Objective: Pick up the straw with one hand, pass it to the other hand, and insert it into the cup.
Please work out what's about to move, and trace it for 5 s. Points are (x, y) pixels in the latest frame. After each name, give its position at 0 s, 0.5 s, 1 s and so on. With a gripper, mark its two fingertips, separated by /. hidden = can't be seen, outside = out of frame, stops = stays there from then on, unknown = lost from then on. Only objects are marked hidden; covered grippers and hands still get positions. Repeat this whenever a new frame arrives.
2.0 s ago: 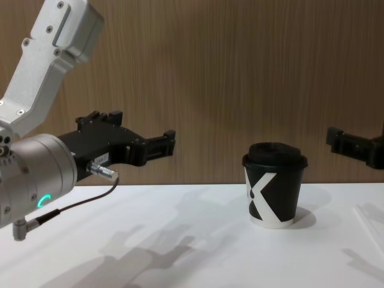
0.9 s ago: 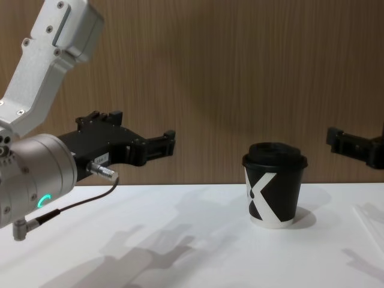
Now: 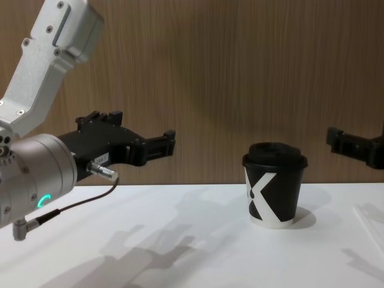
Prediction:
right gripper: (331, 136)/(383, 124) (332, 138)/(383, 127) (339, 159)/(383, 146) (347, 180)/(383, 165) (354, 202)/(383, 185) (363, 225)/(383, 206) (366, 237)/(383, 217) (366, 245)/(383, 224) (367, 253)/(383, 232) (369, 259)/(383, 238) (375, 257)/(383, 241)

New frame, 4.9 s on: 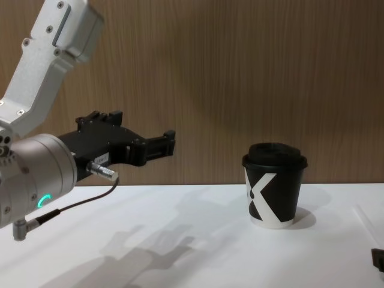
white straw: (374, 236) (359, 238) (358, 236) (366, 220) (372, 164) (369, 98) (364, 43) (367, 10) hidden hidden hidden
left gripper: (119, 116)/(172, 136) (119, 116)/(172, 136) (119, 116)/(172, 136) (119, 116)/(172, 136) (119, 116)/(172, 136) (119, 116)/(172, 136) (119, 116)/(172, 136) (119, 116)/(172, 136) (119, 116)/(172, 136) (119, 116)/(172, 136) (119, 110)/(171, 128)

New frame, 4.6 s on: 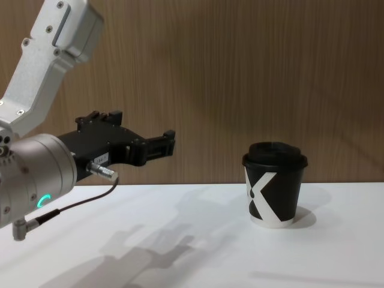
left gripper: (119, 116)/(172, 136) (119, 109)/(171, 125) (118, 101)/(171, 115) (118, 69)/(170, 74) (119, 19)/(168, 12) outside outside outside outside outside outside

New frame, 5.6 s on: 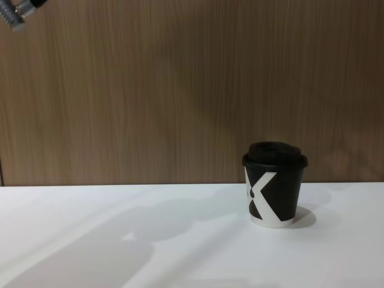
white straw: hidden hidden hidden hidden hidden (259, 4) (261, 12) (262, 26) (262, 39) (263, 51) (265, 59)

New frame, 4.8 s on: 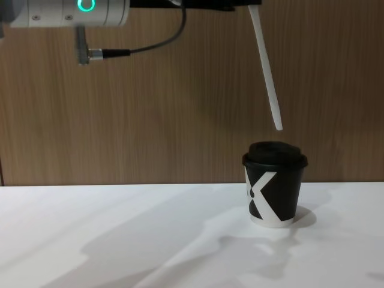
white straw: (264, 56) (266, 64) (267, 69) (269, 75) (270, 80) (272, 90) (277, 117) (283, 145) (284, 150) stops
left gripper: (253, 0)/(258, 0) (257, 8)/(262, 7) (260, 17)/(265, 17) (263, 25)/(267, 25) (264, 33)/(269, 33) (265, 38)/(272, 40) (263, 39)/(280, 44) (260, 41)/(289, 48) (251, 37)/(289, 46) (242, 30)/(287, 41) (235, 16)/(282, 26)

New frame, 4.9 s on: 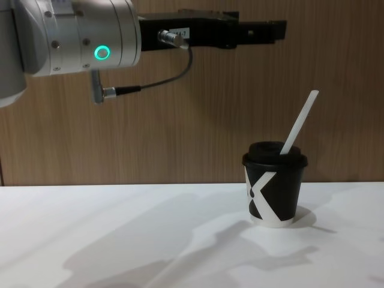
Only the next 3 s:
left gripper: (236, 19)/(283, 29) (230, 4)/(280, 11) (227, 1)/(278, 4) (221, 1)/(272, 6) (217, 2)/(267, 9) stops

